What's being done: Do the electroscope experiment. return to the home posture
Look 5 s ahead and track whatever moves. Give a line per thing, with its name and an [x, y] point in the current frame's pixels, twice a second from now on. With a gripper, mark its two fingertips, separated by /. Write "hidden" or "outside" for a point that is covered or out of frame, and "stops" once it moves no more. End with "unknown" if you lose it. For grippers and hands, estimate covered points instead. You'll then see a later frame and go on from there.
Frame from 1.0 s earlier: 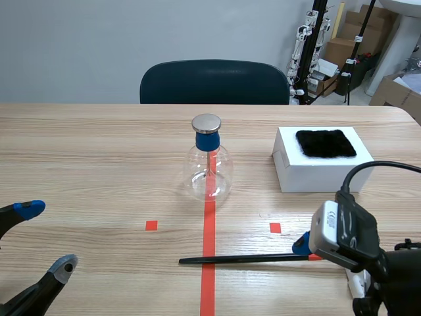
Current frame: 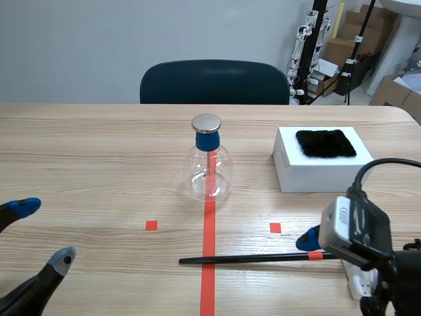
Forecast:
left gripper: [40, 202]/[73, 250] [23, 201]/[61, 258] [7, 200]/[48, 266] [0, 200]/[40, 271] [0, 200]/[37, 272] [0, 200]/[36, 272] [0, 205]/[39, 277] [3, 214]/[46, 285] [5, 217]/[51, 288] stops
right gripper: [297, 244]/[325, 244] [322, 195]/[312, 217] [348, 146]/[300, 191] [373, 157]/[308, 209] [374, 177]/[313, 238] [373, 189]/[315, 258] [372, 193]/[315, 266] [371, 194]/[314, 270] stops

